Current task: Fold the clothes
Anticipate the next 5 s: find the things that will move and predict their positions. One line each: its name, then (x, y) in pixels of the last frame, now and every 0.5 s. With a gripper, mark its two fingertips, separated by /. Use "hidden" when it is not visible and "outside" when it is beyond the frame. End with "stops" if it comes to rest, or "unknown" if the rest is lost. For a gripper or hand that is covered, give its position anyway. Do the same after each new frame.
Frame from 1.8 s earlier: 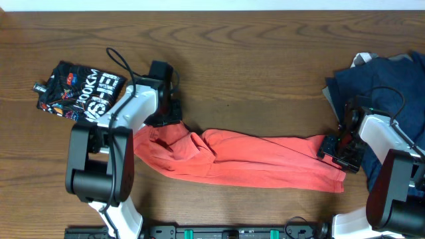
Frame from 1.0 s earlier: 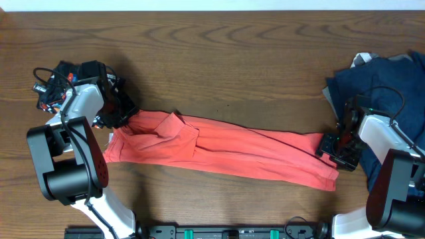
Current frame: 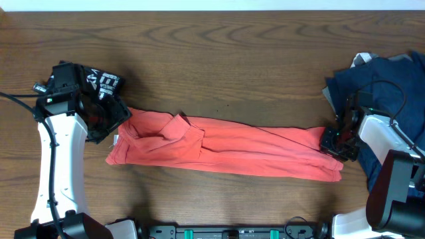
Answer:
red t-shirt: (222, 147) (232, 145) (224, 144) (212, 143) (211, 143) (211, 143) (211, 143) (212, 143) (209, 142) (212, 142) (226, 144)
robot's left gripper: (111, 129)/(129, 114) (111, 134)/(130, 120) (110, 136)/(130, 122) (110, 137)/(130, 123) (109, 138)/(131, 122) (117, 142)/(142, 128) (130, 149)/(153, 138) (151, 142)/(154, 141) (128, 133)/(129, 133) (177, 120)/(178, 120) (242, 133)/(244, 133)
robot's right gripper: (322, 151)/(329, 154) (331, 158)/(331, 158) (312, 134)/(312, 134) (262, 131)/(267, 132) (245, 134)/(265, 135) (273, 128)/(297, 131) (275, 128)/(299, 131) (279, 132)/(303, 135) (310, 130)/(335, 137) (318, 132)/(344, 139) (318, 133)/(344, 140)

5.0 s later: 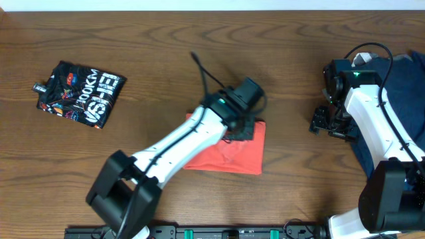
red t-shirt: (226, 144) (234, 144) (234, 144) (234, 144) (234, 143) (234, 143) (234, 146) (237, 154) (243, 149) (243, 149) (231, 140)
robot's left gripper: (242, 133)/(244, 133) (240, 129)/(256, 132) (181, 89)/(198, 85) (195, 116)/(210, 113) (199, 119)/(214, 117) (205, 104)/(221, 103) (200, 113)/(217, 112) (185, 155)/(196, 155) (193, 119)/(220, 118) (217, 114)/(241, 118) (245, 134)/(246, 135)
robot's right gripper: (318, 133)/(344, 140) (308, 128)/(333, 133) (244, 118)/(261, 114) (247, 155)/(268, 149) (282, 166)/(296, 165) (272, 156)/(288, 156) (260, 160)/(270, 160) (276, 155)/(276, 155) (282, 129)/(299, 131) (298, 124)/(322, 126) (300, 128)/(324, 130)

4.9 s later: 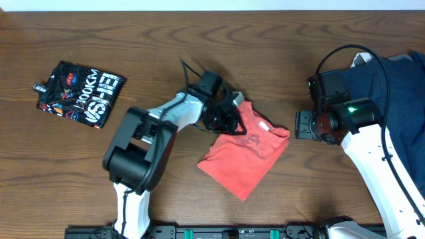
red t-shirt: (243, 149) (182, 103) (117, 96) (87, 103) (83, 102) stops
robot's left gripper: (241, 133)/(246, 133) (203, 96)/(205, 96) (70, 78)/(77, 72) (70, 89)/(89, 68) (140, 100)/(165, 87) (146, 151)/(179, 147) (124, 145)/(161, 146) (107, 168)/(146, 173) stops
robot's right gripper: (299, 128)/(324, 130) (301, 129)/(326, 131) (301, 129)/(326, 131) (301, 129)/(326, 131) (284, 116)/(314, 119) (287, 146)/(319, 154) (312, 132)/(348, 139) (319, 167)/(357, 175) (321, 166)/(358, 173) (314, 134)/(350, 133) (299, 136)/(333, 132)

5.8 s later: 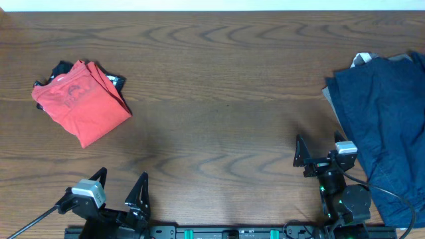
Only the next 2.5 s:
robot's left gripper: (108, 167)/(147, 172) (99, 170)/(138, 166) (106, 140)/(139, 133) stops

